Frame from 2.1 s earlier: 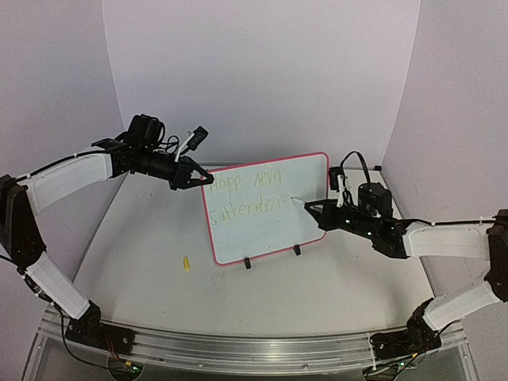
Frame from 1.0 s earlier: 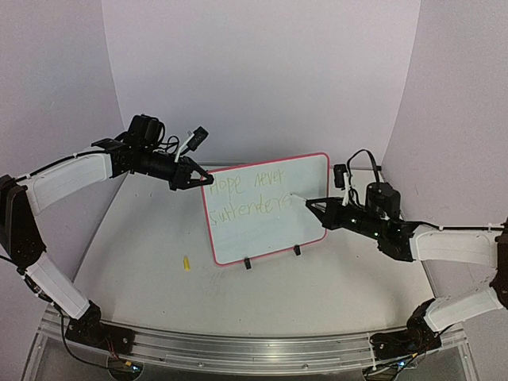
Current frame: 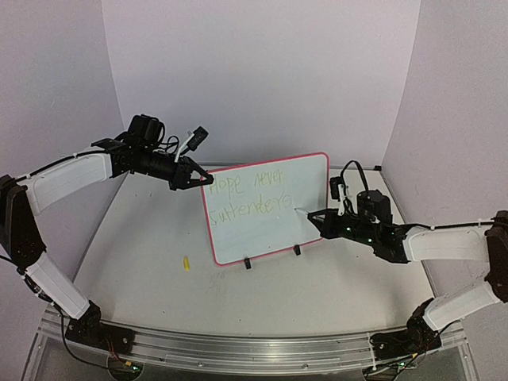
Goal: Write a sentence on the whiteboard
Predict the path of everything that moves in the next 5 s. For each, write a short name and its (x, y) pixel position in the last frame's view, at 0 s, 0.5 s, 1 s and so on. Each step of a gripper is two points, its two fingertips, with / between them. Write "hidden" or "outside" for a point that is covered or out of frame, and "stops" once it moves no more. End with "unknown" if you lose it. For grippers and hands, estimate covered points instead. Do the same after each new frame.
white marker pen: (311, 215) (314, 207) (317, 198) (319, 200) (326, 199) (329, 200) (332, 200) (334, 201) (334, 201) (334, 203) (334, 205)
left gripper: (213, 182)/(212, 176) (211, 182)/(210, 176) (210, 182)/(208, 175) (182, 160)/(178, 155) (171, 221)/(163, 205) (178, 241)/(172, 228) (187, 258)/(182, 249) (190, 266)/(188, 259) (187, 265)/(187, 259) (185, 262)/(185, 257) (183, 260)/(184, 254)
right gripper: (308, 217)/(309, 214) (311, 210)/(312, 205) (314, 201)/(316, 197) (316, 203)/(317, 199) (323, 202)/(324, 198) (326, 203)/(327, 198) (329, 203)/(330, 199) (330, 203)/(332, 199) (331, 203)/(333, 199) (330, 205)/(332, 201) (330, 208)/(331, 204)

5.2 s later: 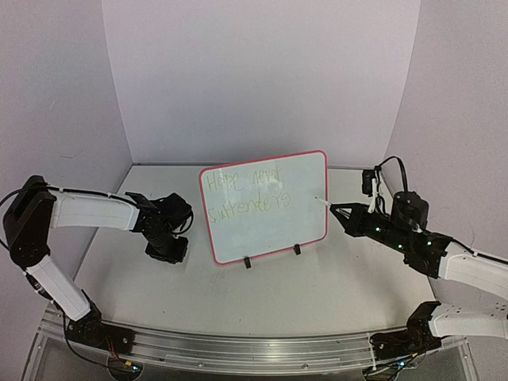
white marker pen: (333, 206) (322, 203) (302, 228) (281, 247) (271, 259) (267, 259) (264, 260) (262, 261) (258, 265) (253, 269) (248, 273)
yellow marker cap: hidden hidden (194, 233) (223, 264) (231, 273) (232, 274) (233, 276) (234, 277) (232, 280) (231, 283) (229, 286)
left gripper: (183, 259)/(183, 253) (169, 231)/(169, 226) (192, 240)/(191, 236) (218, 271)/(218, 266) (226, 278)/(226, 274) (226, 280)/(227, 276) (227, 283)/(228, 278) (228, 283)/(229, 278) (227, 285)/(228, 281) (225, 288)/(226, 283) (223, 292)/(225, 286)
right gripper: (329, 209)/(331, 205) (319, 206)/(320, 202) (301, 232)/(300, 227) (281, 250)/(279, 246) (271, 262)/(269, 257) (267, 262)/(266, 257) (264, 262)/(263, 257) (262, 264)/(261, 259) (257, 268)/(255, 264) (252, 273)/(250, 268) (248, 278)/(245, 273)

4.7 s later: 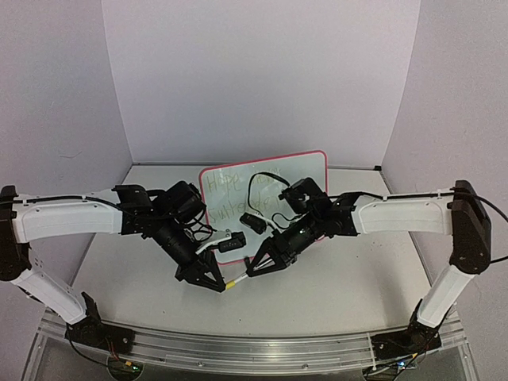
white marker pen: (249, 272) (247, 274) (247, 275) (247, 275) (247, 275) (246, 275) (247, 275) (241, 278) (255, 255) (311, 223) (355, 215)
yellow marker cap: (229, 285) (229, 286) (230, 287) (230, 287) (229, 286) (229, 286) (230, 286) (221, 291) (233, 265) (294, 225) (347, 215)
left gripper: (223, 291)/(225, 286) (224, 293)/(225, 287) (225, 293)/(226, 287) (224, 293)/(226, 287) (224, 293)/(225, 287) (223, 293)/(225, 287) (225, 292)/(226, 287) (229, 288)/(230, 282) (225, 270)/(222, 248) (197, 220)/(191, 208) (165, 202)/(158, 190)
right gripper: (249, 276)/(247, 271) (247, 279)/(244, 274) (246, 279)/(244, 275) (246, 279)/(244, 275) (245, 279)/(243, 275) (245, 279)/(242, 275) (245, 279)/(242, 275) (241, 281)/(238, 277) (252, 260)/(250, 256) (307, 226)/(307, 221) (353, 217)/(353, 212)

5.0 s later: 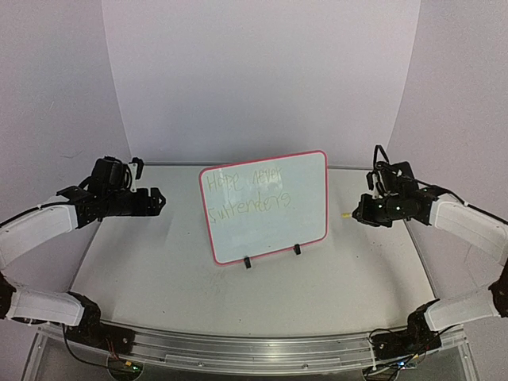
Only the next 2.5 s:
white marker pen: (356, 214) (348, 222) (341, 230) (337, 230) stops
yellow marker cap: (347, 215) (342, 216) (337, 217) (334, 217) stops
left gripper: (165, 202)/(158, 190) (158, 201)/(152, 189) (152, 199)/(146, 187) (132, 205)/(125, 187) (123, 213)/(116, 192) (123, 221)/(116, 200)
right gripper: (353, 217)/(353, 212) (349, 217)/(348, 209) (345, 217)/(342, 206) (367, 215)/(367, 199) (379, 221)/(382, 202) (381, 233)/(387, 213)

